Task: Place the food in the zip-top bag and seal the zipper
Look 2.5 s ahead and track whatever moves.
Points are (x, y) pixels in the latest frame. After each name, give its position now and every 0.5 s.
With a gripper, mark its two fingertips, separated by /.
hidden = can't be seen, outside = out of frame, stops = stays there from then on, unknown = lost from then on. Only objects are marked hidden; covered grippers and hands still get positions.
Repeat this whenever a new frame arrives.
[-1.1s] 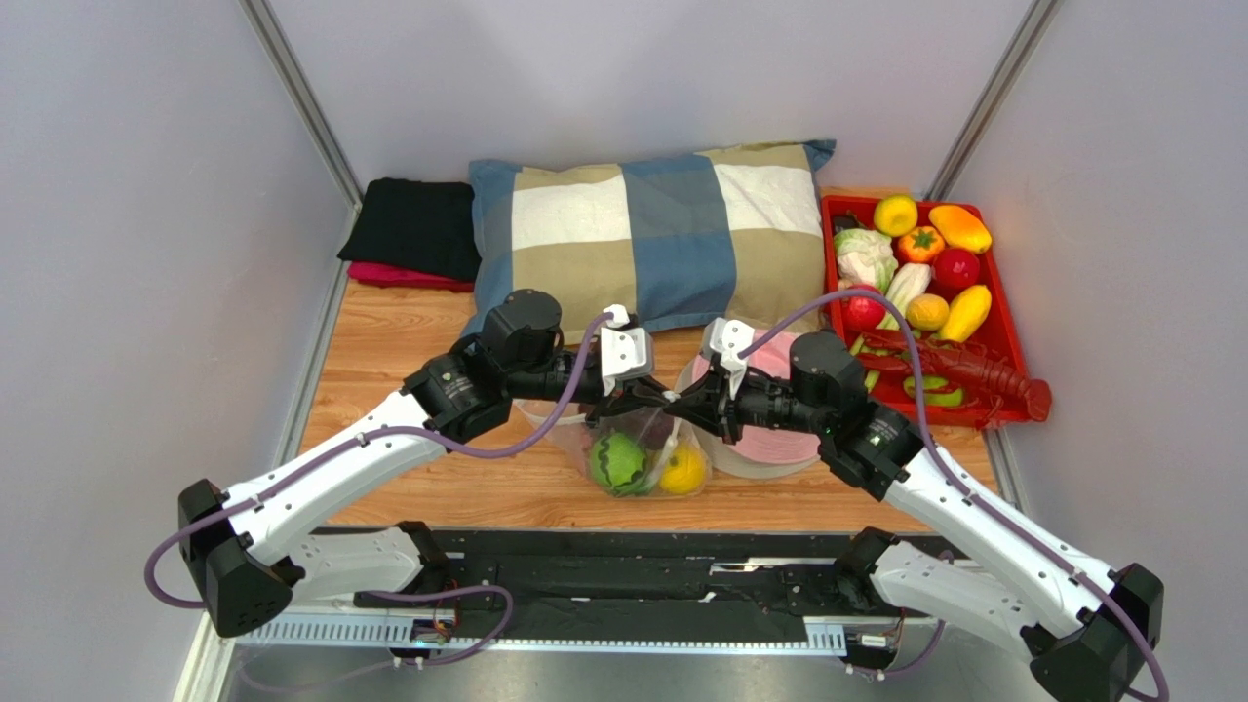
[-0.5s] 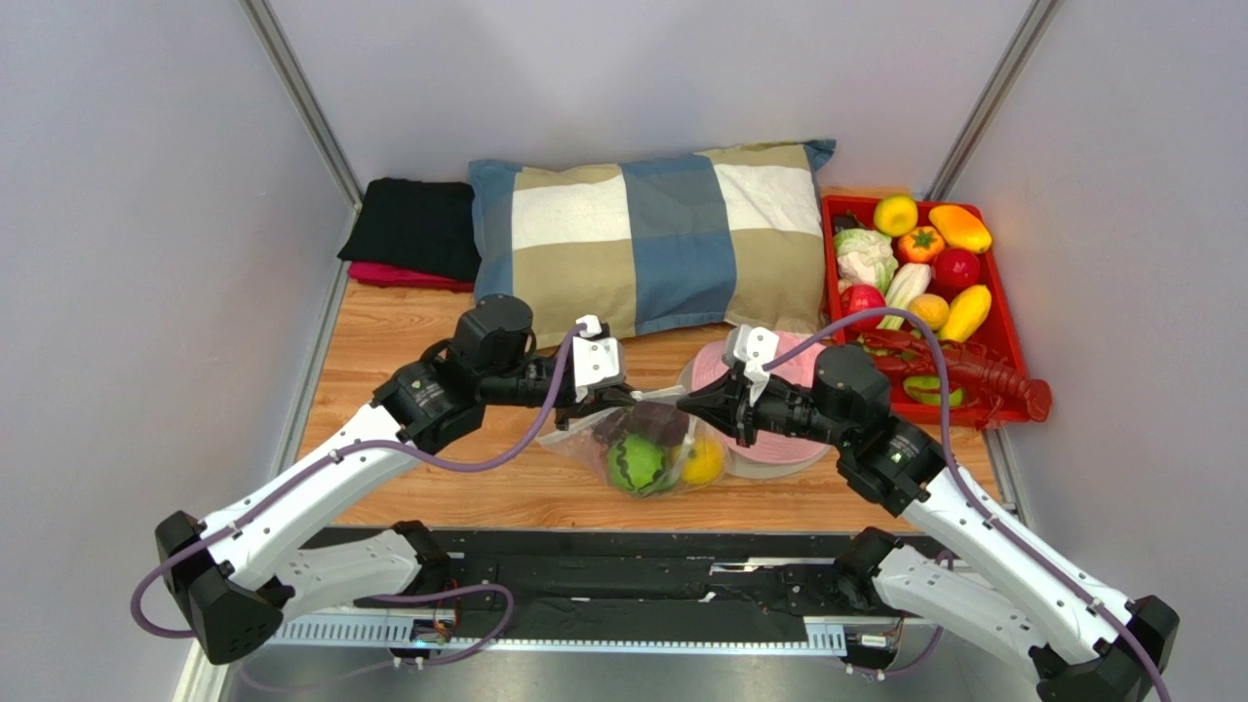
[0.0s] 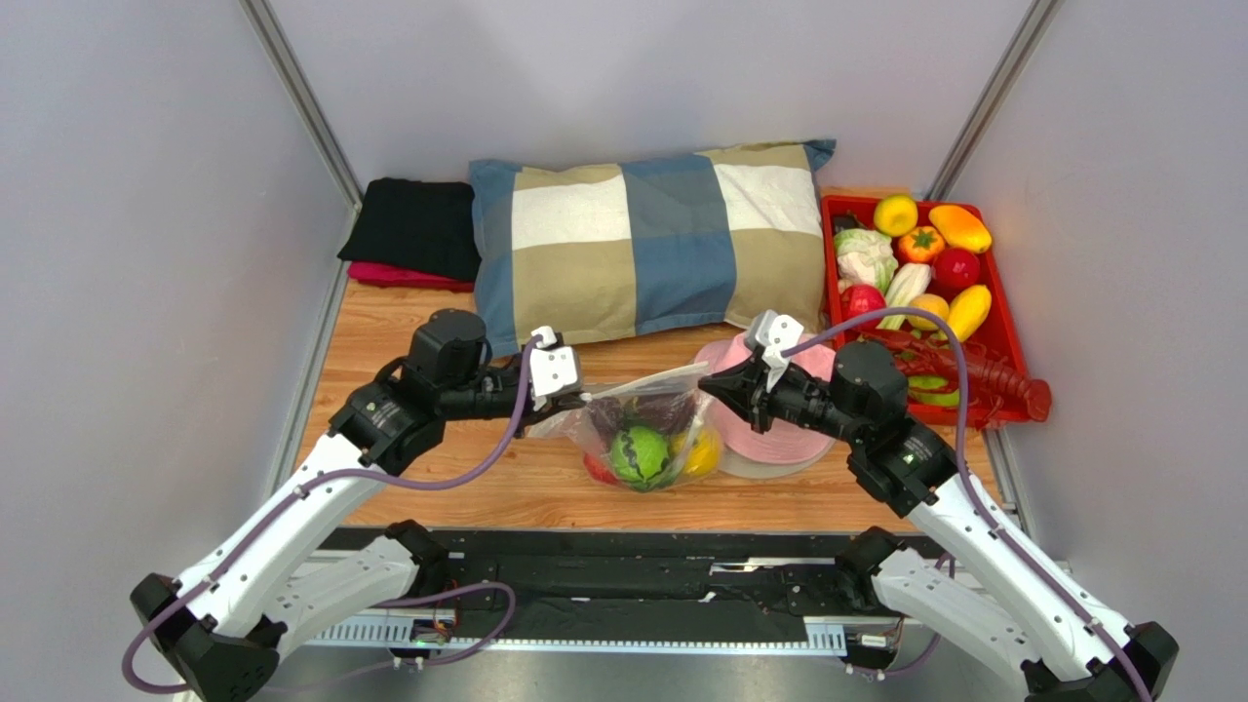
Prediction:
clear zip-top bag: (638, 427) (632, 421) (622, 415) (611, 383) (606, 355) (606, 355)
green toy watermelon: (638, 456) (634, 449) (627, 444) (612, 411) (603, 378) (603, 378)
yellow toy lemon: (694, 452) (684, 449) (675, 448) (659, 422) (649, 394) (649, 394)
red toy fruit: (605, 460) (593, 454) (588, 454) (574, 419) (565, 382) (565, 382)
dark purple toy grapes: (643, 413) (636, 410) (628, 405) (621, 373) (618, 345) (618, 345)
robot's left gripper: (583, 399)/(583, 399) (534, 403)/(534, 403) (510, 400)/(510, 400) (511, 338)/(511, 338) (491, 281)/(530, 316) (463, 273)/(513, 300)
robot's right gripper: (700, 382)/(700, 382) (711, 381)/(711, 381) (698, 376)/(698, 376) (670, 338)/(670, 338) (658, 324)/(687, 299) (735, 319)/(789, 286)

